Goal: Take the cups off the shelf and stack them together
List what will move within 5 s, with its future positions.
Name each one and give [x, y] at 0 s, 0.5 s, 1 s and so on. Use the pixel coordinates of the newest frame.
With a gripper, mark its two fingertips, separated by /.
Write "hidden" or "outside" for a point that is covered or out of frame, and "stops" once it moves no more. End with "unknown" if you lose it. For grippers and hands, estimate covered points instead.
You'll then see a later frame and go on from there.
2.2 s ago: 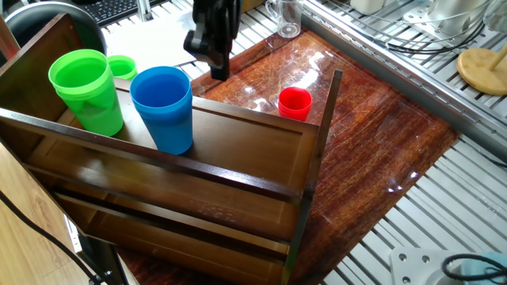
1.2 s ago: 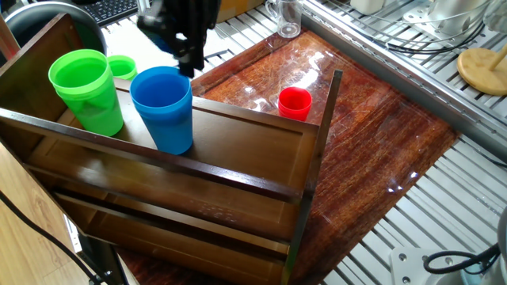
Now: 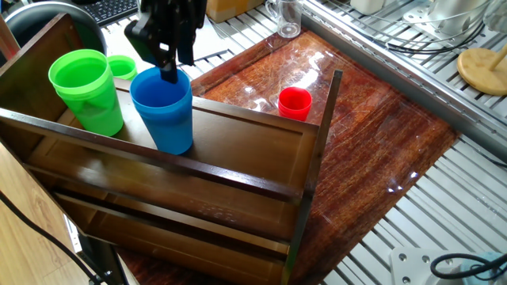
blue plastic cup: [163, 108] [163, 108] [164, 107] [168, 101] [179, 90] [190, 78] [202, 62] [218, 39] [230, 37] [251, 42] [272, 46]
gripper: [171, 82]/[187, 65] [169, 88]/[183, 72] [168, 88]/[180, 75] [168, 85]/[175, 78] [175, 80]/[176, 79] [193, 60]/[194, 59] [218, 35]/[218, 34] [219, 13]/[219, 12] [224, 20]/[224, 20] [247, 38]/[247, 37] [269, 32]/[268, 31]

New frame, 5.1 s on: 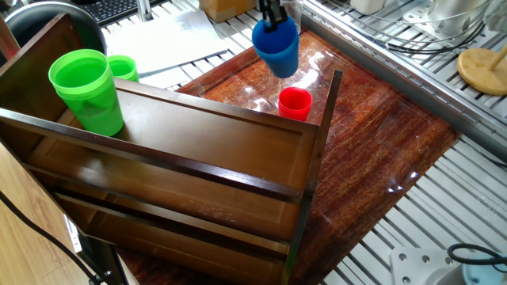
blue plastic cup: [276, 47] [282, 53] [287, 59] [293, 70] [295, 73] [300, 78] [307, 81] [303, 78] [298, 76] [297, 79] [295, 82]
gripper: [271, 30]/[270, 30] [274, 35]/[273, 35] [280, 46]/[280, 45] [286, 57]/[285, 56] [288, 58]/[288, 58] [291, 63]/[291, 63] [301, 66]/[301, 65] [300, 61]/[299, 60] [292, 59]/[292, 59] [293, 64]/[293, 63] [291, 67]/[291, 67]

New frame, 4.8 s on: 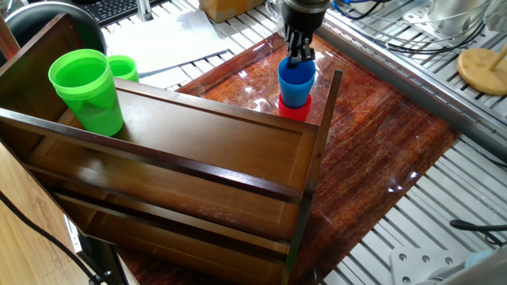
blue plastic cup: [296, 81] [294, 83] [290, 88] [299, 98] stops
gripper: [292, 66]/[292, 66] [290, 69]/[289, 65] [287, 75]/[286, 71] [292, 78]/[290, 72] [298, 77]/[295, 68] [295, 70]/[295, 66] [281, 79]/[282, 77] [283, 77]/[283, 76] [270, 67]/[270, 66] [260, 58]/[260, 57] [231, 63]/[237, 56]

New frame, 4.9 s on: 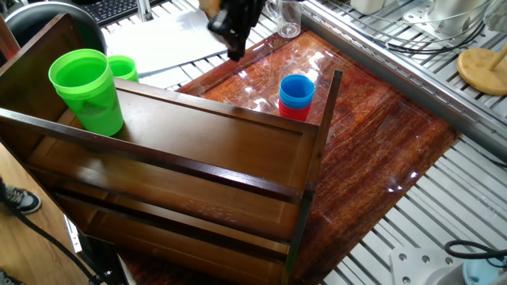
gripper: [232, 62]/[239, 55] [229, 61]/[230, 61] [214, 57]/[214, 57] [183, 53]/[184, 52] [172, 52]/[173, 52] [172, 47]/[173, 46] [163, 40]/[164, 40] [151, 36]/[159, 31] [150, 36]/[159, 30] [159, 37]/[160, 37] [184, 48]/[185, 48]

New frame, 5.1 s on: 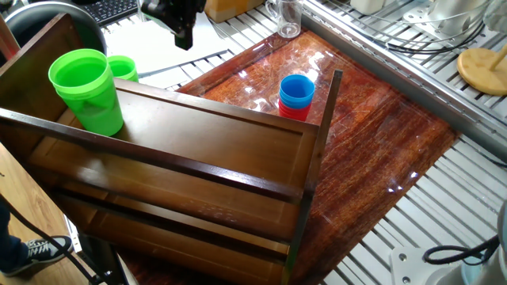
gripper: [184, 49]/[185, 48] [166, 46]/[167, 45] [140, 55]/[141, 55] [120, 65]/[129, 62] [103, 65]/[123, 59] [102, 64]/[123, 58] [97, 64]/[119, 59] stops

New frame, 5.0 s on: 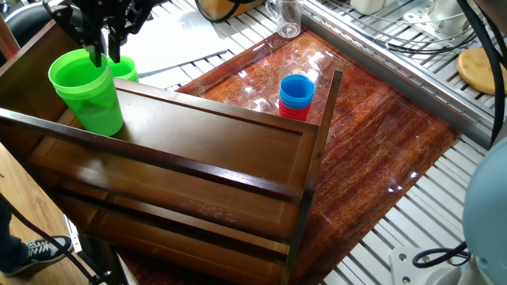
green plastic cup: [88, 91] [86, 89] [85, 87] [105, 71] [130, 51] [179, 24] [217, 9] [228, 14] [239, 25] [249, 32] [255, 30]
gripper: [98, 65]/[117, 60] [98, 71]/[117, 66] [104, 73]/[115, 70] [114, 70]/[115, 70] [137, 38]/[138, 37] [184, 4]/[184, 3] outside outside [243, 9]/[243, 9] [245, 14]/[245, 14] [268, 12]/[268, 11]

